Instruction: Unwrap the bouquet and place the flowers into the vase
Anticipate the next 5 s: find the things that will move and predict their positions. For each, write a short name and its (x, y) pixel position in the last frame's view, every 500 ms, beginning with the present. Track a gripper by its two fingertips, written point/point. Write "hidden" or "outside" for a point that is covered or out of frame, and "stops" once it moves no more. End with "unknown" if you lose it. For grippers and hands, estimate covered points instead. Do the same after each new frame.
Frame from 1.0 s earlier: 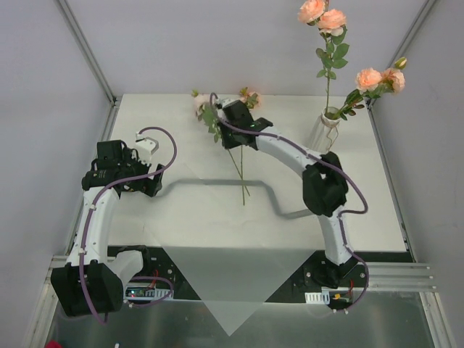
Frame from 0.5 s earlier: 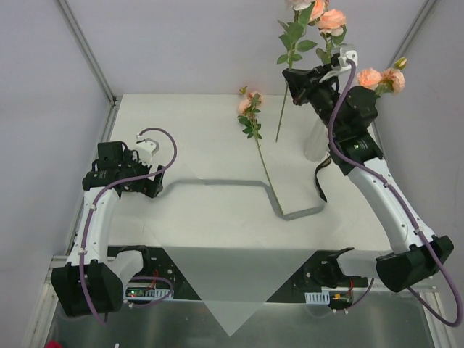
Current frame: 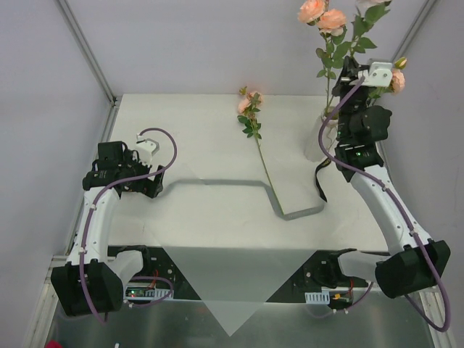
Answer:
pale pink rose stem: (357, 45) (363, 45) (358, 55) (352, 65) (347, 75) stops
peach rose stem: (257, 140) (257, 140) (257, 140) (257, 140) (257, 140) (257, 140) (257, 140) (257, 140) (253, 140) (255, 73) (276, 122)
robot's right gripper: (348, 56)/(349, 56) (358, 58)/(358, 58) (339, 65)/(361, 68) (310, 65)/(339, 64) (262, 133)/(277, 127) (257, 147)/(269, 143) (255, 155)/(265, 150) (257, 157)/(264, 154) (259, 154)/(260, 154) (267, 88)/(267, 88) (277, 95)/(277, 95)

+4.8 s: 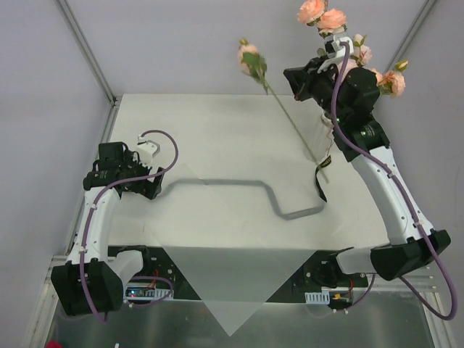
peach rose stem: (276, 99) (276, 169) (276, 170) (276, 170) (275, 167) (290, 86) (340, 45) (352, 50) (347, 63) (343, 69) (343, 79)
robot's right gripper: (285, 71)/(285, 71) (261, 155)/(268, 153) (270, 166)/(281, 164) (276, 168)/(282, 167) (277, 166)/(277, 166) (279, 89)/(279, 89) (350, 17)/(351, 17) (362, 28)/(362, 28) (337, 63)/(361, 63) (336, 91)/(370, 94) (332, 105)/(363, 111)

